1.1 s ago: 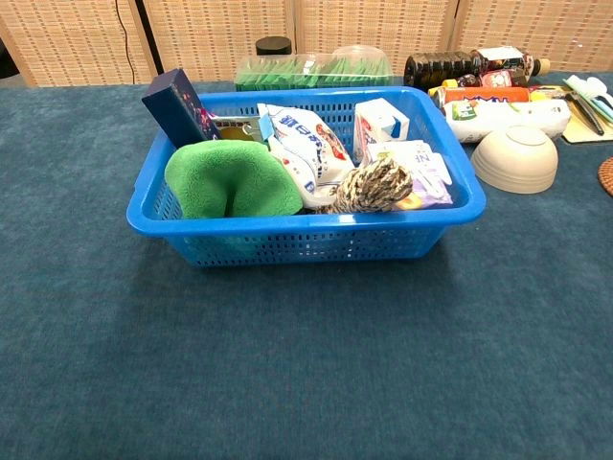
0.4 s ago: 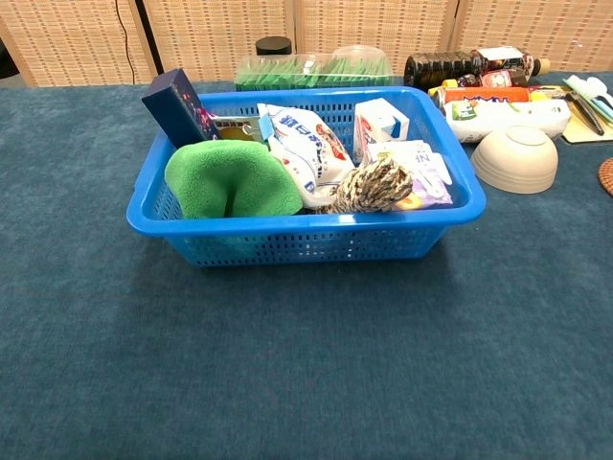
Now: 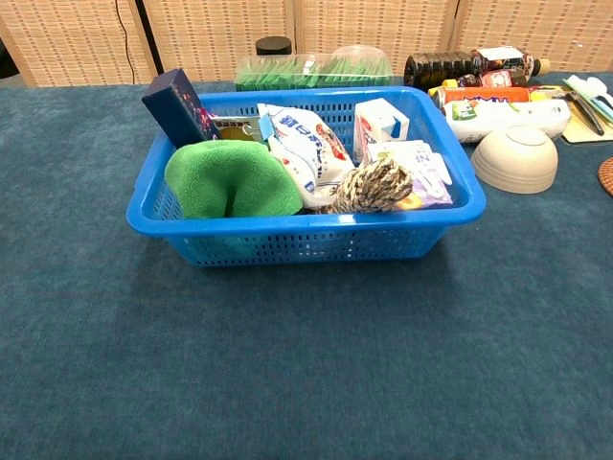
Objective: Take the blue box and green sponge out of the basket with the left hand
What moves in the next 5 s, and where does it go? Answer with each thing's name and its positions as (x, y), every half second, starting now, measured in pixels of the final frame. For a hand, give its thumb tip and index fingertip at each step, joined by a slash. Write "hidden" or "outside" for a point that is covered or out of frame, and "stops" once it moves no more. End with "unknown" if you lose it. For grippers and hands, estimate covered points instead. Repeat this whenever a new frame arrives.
dark blue box: (190, 127) (190, 127) (191, 124) (183, 88) (131, 12) (102, 27) (123, 77) (91, 153) stops
left robot hand: outside (137, 122)/(168, 32) (167, 114)/(192, 45) (172, 102)/(194, 59) outside outside (84, 57)/(86, 14) (80, 85)/(87, 14) (109, 123)/(157, 30) (163, 175)/(220, 85) (194, 175)/(230, 133)

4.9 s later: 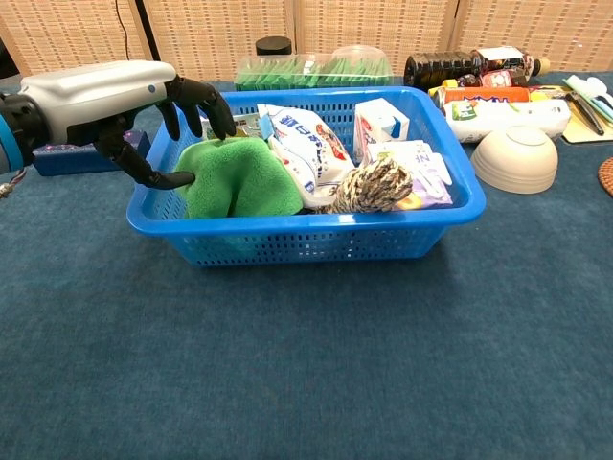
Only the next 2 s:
green sponge cloth: (235, 192) (235, 187) (193, 117) (68, 52) (73, 119)
left robot hand: (193, 177)/(233, 133) (196, 160)/(211, 135) (146, 51)/(158, 19) outside (17, 52)/(47, 37)

